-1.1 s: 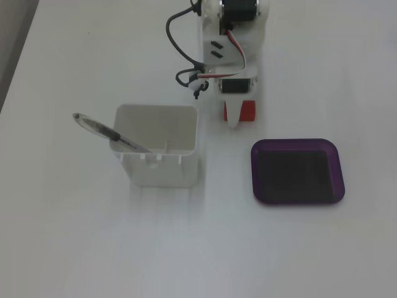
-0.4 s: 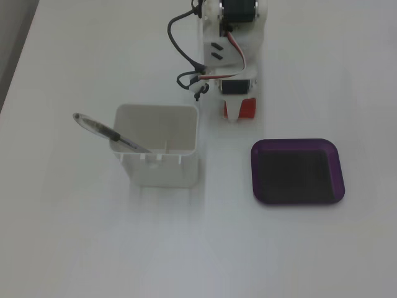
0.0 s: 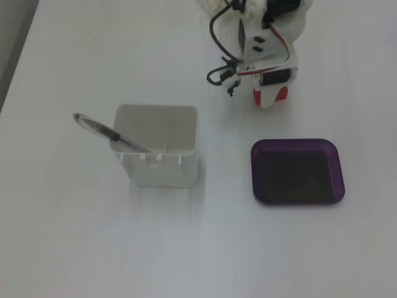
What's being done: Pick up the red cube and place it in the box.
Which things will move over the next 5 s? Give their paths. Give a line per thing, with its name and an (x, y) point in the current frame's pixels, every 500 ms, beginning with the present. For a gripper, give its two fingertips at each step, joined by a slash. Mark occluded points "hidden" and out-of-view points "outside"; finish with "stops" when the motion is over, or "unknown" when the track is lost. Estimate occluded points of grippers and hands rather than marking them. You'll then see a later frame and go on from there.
red cube: (270, 94) (307, 78) (333, 126) (309, 159) (307, 167) (301, 171) stops
gripper: (257, 89)/(258, 93) (296, 75)/(298, 80) (326, 121)/(326, 125) (309, 154)/(308, 158) (299, 153)/(299, 157) (296, 152)/(296, 164) (293, 108)/(293, 126) (281, 30)/(281, 44) (243, 51)/(239, 64) (233, 60)/(230, 71) (228, 65)/(225, 73)

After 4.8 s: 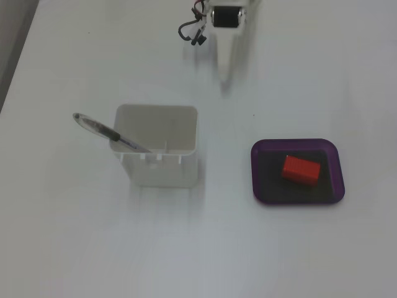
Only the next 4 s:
gripper: (227, 63)/(224, 72) (228, 65)/(225, 72) (228, 63)/(228, 63) stops

